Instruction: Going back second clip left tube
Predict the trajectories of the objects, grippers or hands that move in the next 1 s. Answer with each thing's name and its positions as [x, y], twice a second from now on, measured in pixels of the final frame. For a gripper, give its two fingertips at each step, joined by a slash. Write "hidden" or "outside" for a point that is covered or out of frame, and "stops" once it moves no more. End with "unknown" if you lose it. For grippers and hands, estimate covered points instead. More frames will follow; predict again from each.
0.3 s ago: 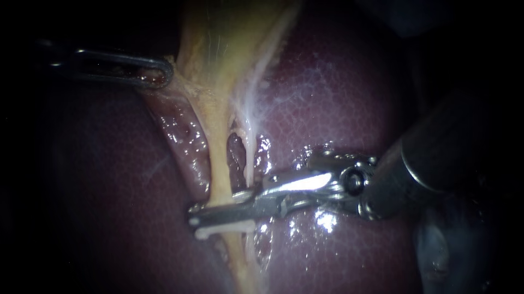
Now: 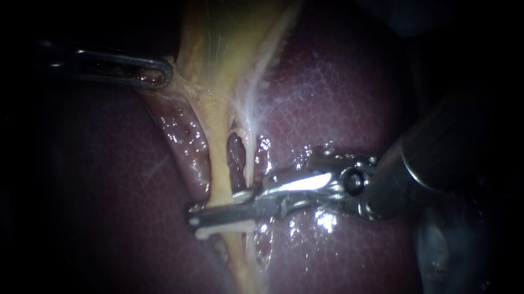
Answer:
right gripper: [191, 209]/[191, 221] [215, 194]/[216, 235] [280, 163]/[288, 216]

